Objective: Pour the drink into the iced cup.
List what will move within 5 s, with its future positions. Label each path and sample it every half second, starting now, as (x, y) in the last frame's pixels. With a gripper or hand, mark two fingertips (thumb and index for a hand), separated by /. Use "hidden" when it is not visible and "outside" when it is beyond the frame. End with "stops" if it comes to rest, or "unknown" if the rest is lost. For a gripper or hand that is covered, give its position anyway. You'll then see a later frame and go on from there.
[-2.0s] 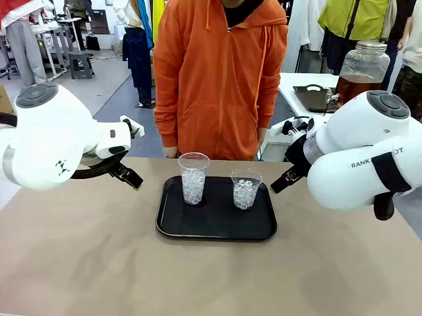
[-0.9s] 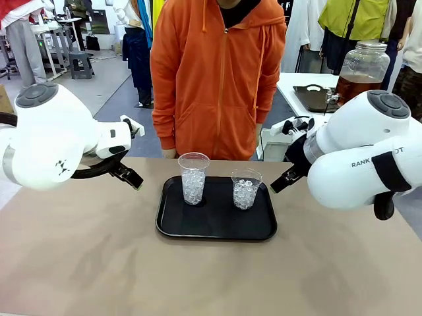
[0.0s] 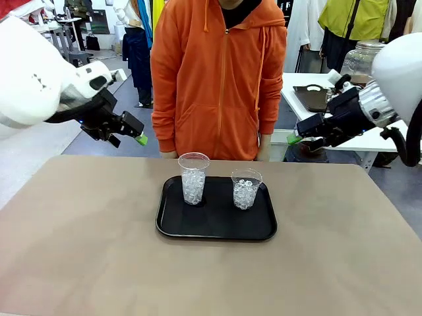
hand on the left: (175, 166)/(170, 171) (177, 165)/(172, 171) (180, 166)/(175, 171) (183, 167)/(178, 172) (184, 167)/(179, 172) (184, 166)/(179, 171) (184, 166)/(179, 171) stops
hand on the right: (258, 159)/(261, 165) (259, 159)/(262, 165) (262, 159)/(265, 165) (265, 159)/(268, 165) (265, 160)/(268, 166) (265, 160)/(268, 166) (265, 160)/(269, 167) (277, 159)/(283, 164) (288, 126)/(294, 128) (268, 140)/(263, 153) (259, 148)/(252, 165)
robot's left gripper: (144, 142)/(120, 143) (143, 141)/(125, 153) (143, 145)/(124, 155) (137, 130)/(121, 147) (131, 131)/(123, 152) (128, 140)/(124, 164) (126, 128)/(125, 155) stops
robot's right gripper: (309, 149)/(288, 141) (303, 155)/(290, 138) (304, 157)/(290, 142) (297, 150)/(286, 126) (302, 156)/(298, 127) (298, 167)/(299, 137) (300, 163)/(302, 133) stops

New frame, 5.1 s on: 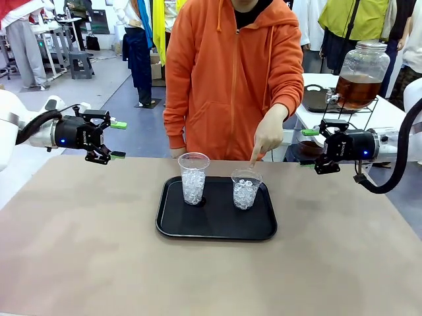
hand on the left: (185, 163)/(180, 168) (181, 164)/(175, 169) (176, 165)/(171, 170) (176, 166)/(170, 171) (177, 166)/(171, 171) stops
hand on the right: (258, 148)/(251, 166) (257, 147)/(250, 166) (255, 147)/(250, 165) (255, 146)/(250, 165) (256, 146)/(251, 165) (257, 147)/(252, 165) (258, 147)/(253, 166) (258, 149)/(252, 167) (260, 147)/(256, 162) (268, 138)/(268, 147) (261, 151)/(263, 157)
robot's right gripper: (299, 164)/(302, 134) (298, 161)/(303, 137) (296, 164)/(303, 154) (296, 164)/(303, 154) (291, 165)/(298, 171) (285, 167)/(292, 182) (285, 168)/(292, 183) (279, 173)/(283, 190) (267, 180)/(272, 197) (260, 182)/(265, 200) (253, 181)/(257, 198)

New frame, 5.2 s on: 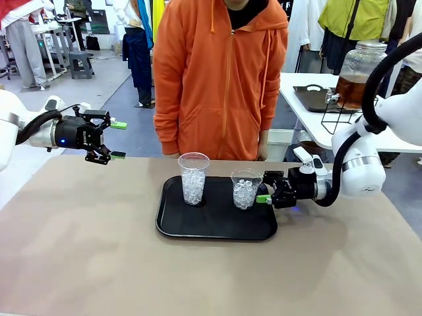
short clear plastic cup with ice: (245, 188) (244, 188) (243, 188) (242, 188) (242, 188) (243, 188) (246, 160) (247, 135) (246, 121) stops
hand on the left: (179, 167)/(173, 172) (178, 167)/(172, 172) (177, 167)/(172, 173) (177, 168)/(172, 173) (178, 168)/(173, 173) (179, 167)/(173, 172) (180, 166)/(174, 172) (181, 166)/(176, 171) (184, 166)/(179, 171) (186, 165)/(181, 170) (188, 163)/(183, 169)
hand on the right: (258, 157)/(261, 161) (256, 157)/(260, 162) (256, 157)/(259, 162) (256, 157)/(259, 162) (256, 157)/(259, 162) (256, 157)/(260, 162) (258, 157)/(261, 162) (260, 156)/(263, 161) (261, 152)/(263, 156) (258, 132)/(254, 135) (255, 113)/(245, 114)
robot's right gripper: (250, 182)/(255, 199) (246, 183)/(250, 201) (242, 181)/(242, 197) (236, 183)/(237, 199) (234, 184)/(235, 197) (234, 180)/(235, 194) (236, 155)/(238, 169) (239, 120)/(242, 131) (238, 113)/(241, 122) stops

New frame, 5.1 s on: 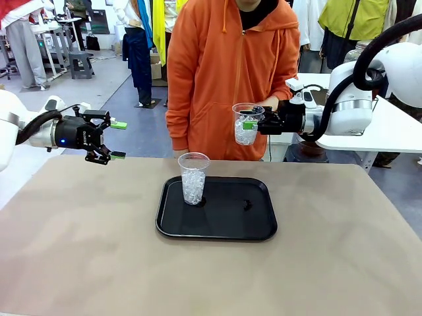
hand on the right: (254, 109)/(243, 109) (243, 94)/(242, 92) (237, 104)/(254, 107) (233, 110)/(260, 116) (233, 110)/(260, 116) (233, 111)/(259, 116) (235, 113)/(261, 117) (236, 115)/(261, 118) (236, 115)/(262, 118) stops
robot's right gripper: (239, 114)/(242, 123) (239, 114)/(242, 123) (239, 114)/(242, 123) (239, 113)/(242, 123) (239, 113)/(242, 123) (252, 119)/(255, 130) (271, 136)/(275, 148) (286, 154)/(292, 170) (291, 165)/(299, 181) stops

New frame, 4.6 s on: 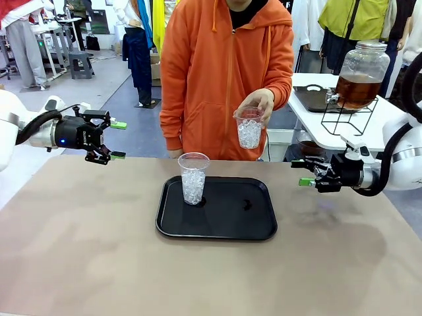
short clear plastic cup with ice: (250, 127) (251, 128) (259, 123) (283, 114) (299, 109) (314, 112) (320, 114) stops
hand on the left: (183, 163)/(177, 169) (181, 166)/(175, 171) (195, 166)/(190, 171) (261, 146)/(256, 152) (302, 121)/(295, 130) (330, 95)/(328, 101) (339, 91)/(339, 94) (342, 93)/(340, 97) (343, 92)/(340, 97) (344, 90)/(342, 95) (345, 89)/(343, 94)
hand on the right: (235, 116)/(262, 120) (236, 116)/(263, 120) (247, 111)/(271, 115) (273, 105)/(293, 107) (290, 102)/(305, 99) (308, 110)/(318, 103) (314, 113)/(324, 105) stops

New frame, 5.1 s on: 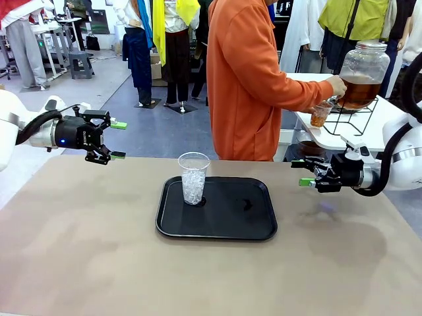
short clear plastic cup with ice: (320, 114) (320, 114) (320, 114) (320, 114) (313, 109) (305, 104) (305, 82) (318, 78) (318, 85) stops
hand on the left: (345, 88)/(343, 94) (345, 88)/(343, 94) (345, 88)/(343, 94) (344, 86)/(342, 93) (331, 95)/(328, 102) (318, 104)/(315, 112) (296, 127)/(291, 133) (284, 135)/(280, 141) (277, 138)/(272, 146) (273, 140)/(269, 149) (270, 142)/(266, 151)
hand on the right: (315, 111)/(325, 105) (315, 111)/(325, 105) (315, 111)/(325, 105) (315, 111)/(325, 105) (307, 106)/(318, 100) (300, 101)/(310, 95) (304, 81)/(312, 75) (320, 78)/(323, 71) (321, 85)/(325, 80) outside outside

